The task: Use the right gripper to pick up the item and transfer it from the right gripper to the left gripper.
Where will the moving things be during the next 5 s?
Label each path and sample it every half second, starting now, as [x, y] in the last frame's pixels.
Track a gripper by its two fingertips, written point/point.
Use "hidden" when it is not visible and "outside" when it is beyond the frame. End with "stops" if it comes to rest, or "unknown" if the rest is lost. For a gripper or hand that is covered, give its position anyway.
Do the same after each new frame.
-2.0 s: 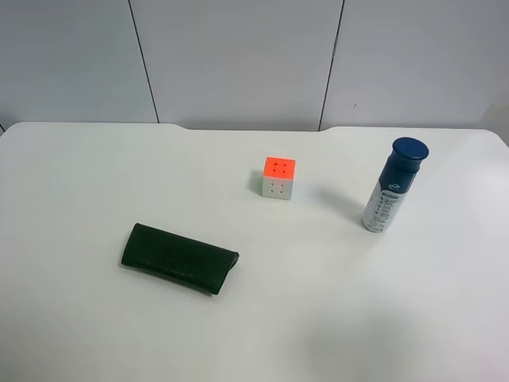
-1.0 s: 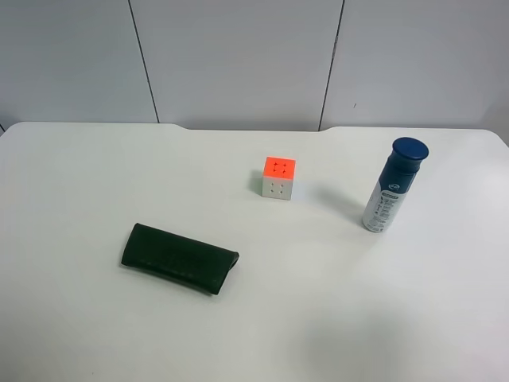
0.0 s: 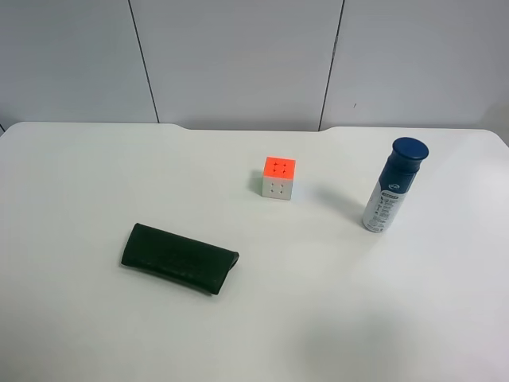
blue and white bottle: [394, 185] [394, 185] [394, 185] [394, 185] [394, 185] [394, 185] [394, 179] [391, 167] [355, 154] [300, 147] [253, 154]
right gripper: outside outside outside [403, 152]/[475, 144] [380, 171]/[444, 161] [377, 181]/[424, 174] [381, 176]/[416, 172] [379, 163]/[415, 161] [344, 148]/[379, 149] [290, 135]/[327, 143] [241, 143]/[278, 147]

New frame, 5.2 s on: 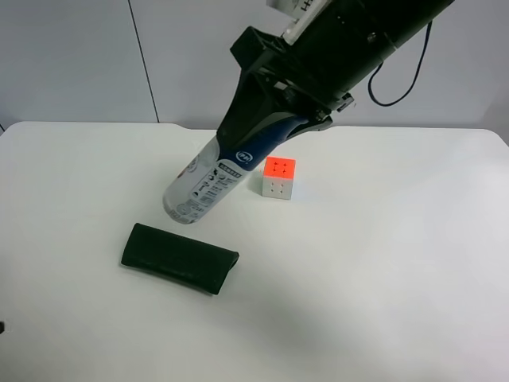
blue and white bottle: [235, 158] [162, 163] [147, 162] [143, 162] [145, 162] [147, 162] [149, 161] [152, 157] [159, 143] stops
left gripper: outside [83, 289]/[72, 187] [138, 243]/[116, 161] [148, 230]/[125, 169] [144, 217]/[127, 182] [143, 217]/[127, 182] [142, 218]/[126, 183] [144, 216]/[128, 180] [153, 204]/[136, 169] [156, 201]/[138, 166] [156, 201]/[138, 166]
right gripper: [222, 146]/[258, 149] [148, 148]/[189, 152] [133, 143]/[174, 149] [129, 144]/[170, 149] [143, 148]/[180, 150] [200, 160]/[220, 153] [257, 171]/[259, 155] [337, 177]/[330, 142] [483, 159]/[495, 78] outside outside

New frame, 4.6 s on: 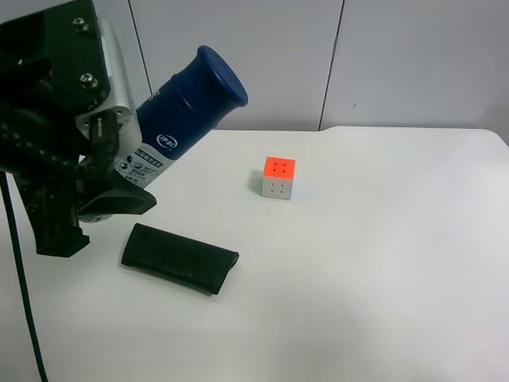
blue and white bottle: [161, 139] [161, 139] [164, 132] [163, 116] [81, 103] [46, 143] [54, 192] [66, 213] [71, 220] stops
left gripper: [156, 201]/[138, 166] [156, 201]/[138, 166] [159, 196]/[140, 161] [163, 184]/[134, 151] [103, 153]/[59, 131] [69, 177]/[27, 160] [72, 218]/[35, 203] [82, 236]/[44, 223] [95, 230]/[36, 226] [81, 189]/[16, 185] outside

